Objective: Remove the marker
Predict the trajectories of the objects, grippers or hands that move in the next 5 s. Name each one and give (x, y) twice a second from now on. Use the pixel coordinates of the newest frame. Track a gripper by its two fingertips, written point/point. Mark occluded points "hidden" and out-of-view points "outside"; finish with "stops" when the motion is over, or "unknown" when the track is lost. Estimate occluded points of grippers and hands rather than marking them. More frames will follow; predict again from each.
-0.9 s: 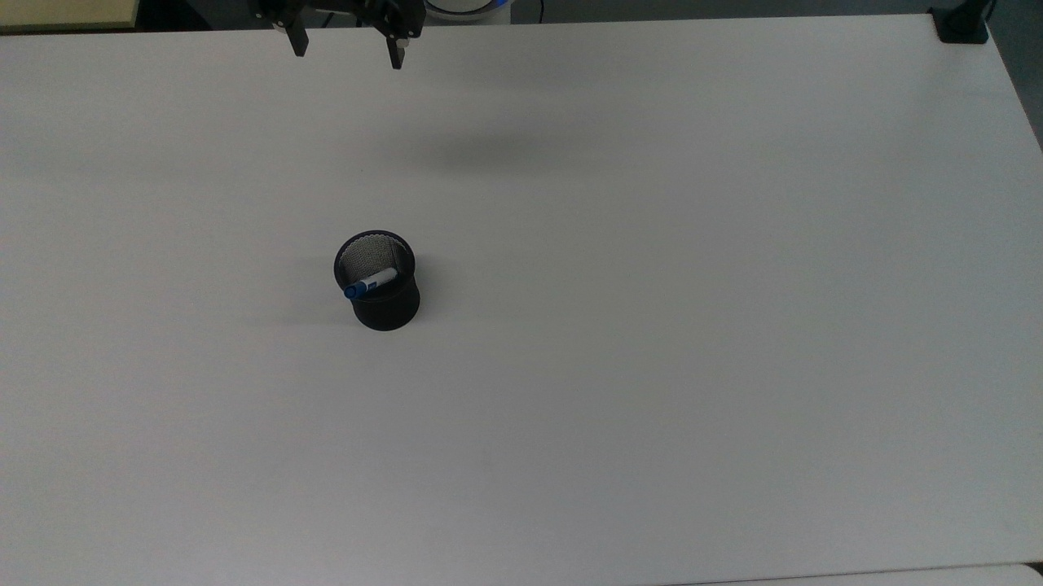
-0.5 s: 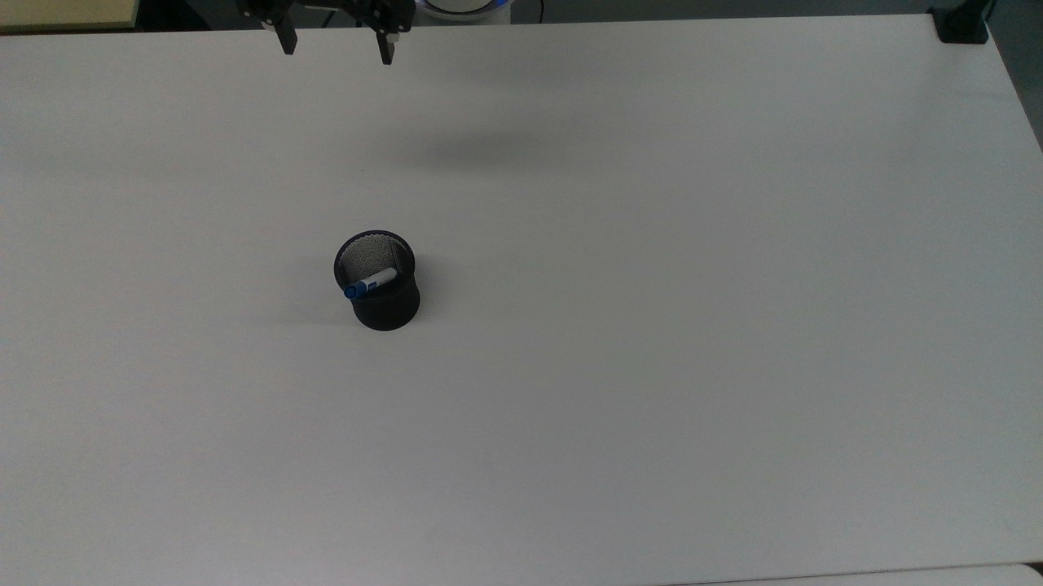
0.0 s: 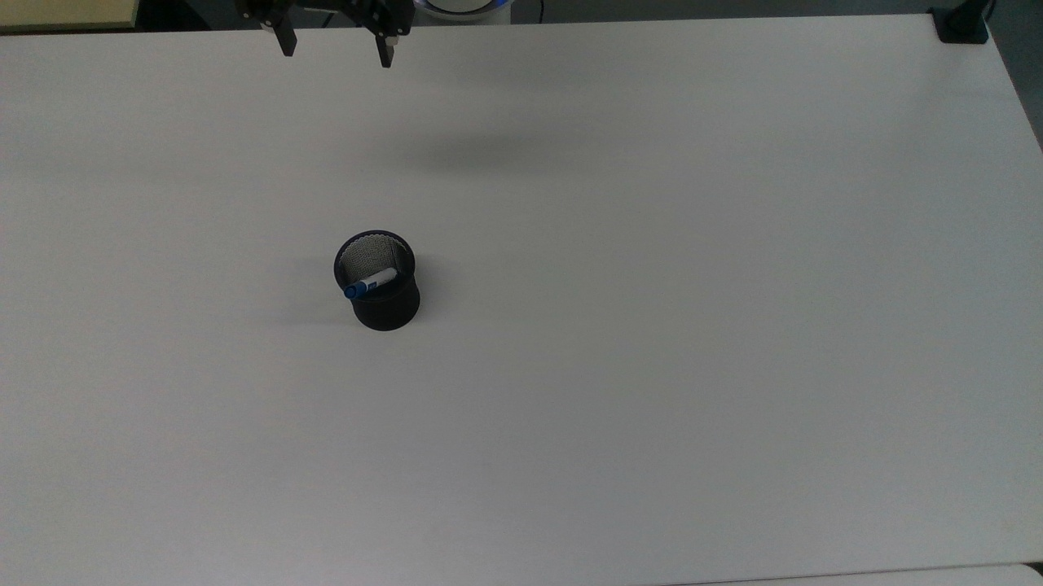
white marker with blue cap: (370, 283) (370, 283) (370, 283) (370, 283) (370, 283) (370, 283) (371, 283) hidden hidden (295, 197) (284, 145)
black mesh pen cup: (378, 280) (378, 280) (378, 280) (378, 280) (378, 280) (378, 280) (378, 280) (384, 276) (386, 272) (379, 262) (376, 259)
gripper: (296, 55)/(384, 64) (288, 109)/(376, 119) (300, 205)/(383, 217) (297, 236)/(369, 255) (306, 276)/(372, 296) (322, 293)/(382, 310) (346, 305)/(388, 316) (360, 307)/(379, 311) (355, 288)/(369, 290) (291, 241)/(306, 244) (265, 142)/(281, 143)

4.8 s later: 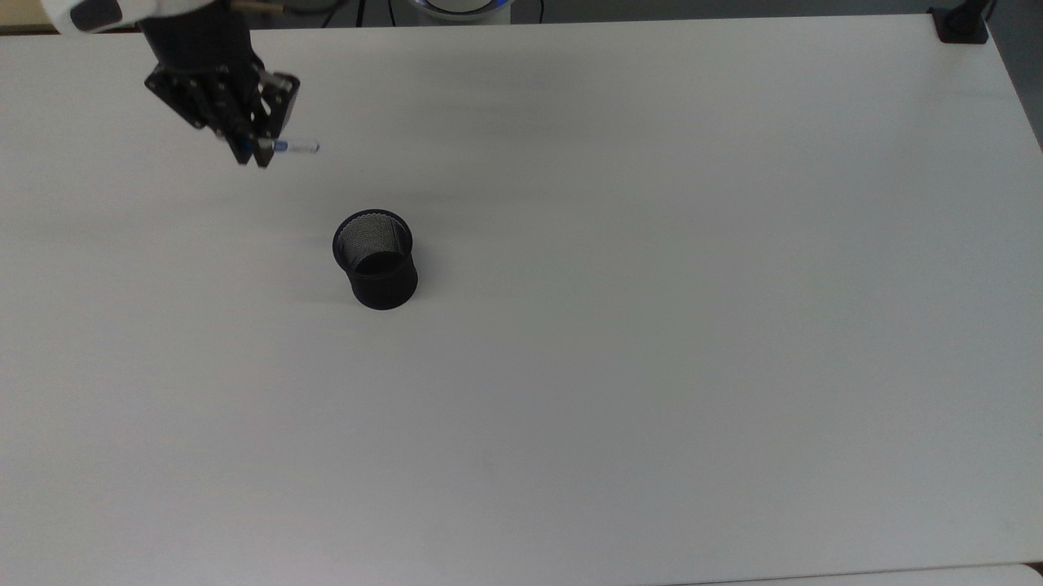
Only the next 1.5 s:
gripper: (253, 163)/(268, 165) (362, 129)/(376, 127) (461, 174)/(475, 170) (514, 226)/(527, 223)

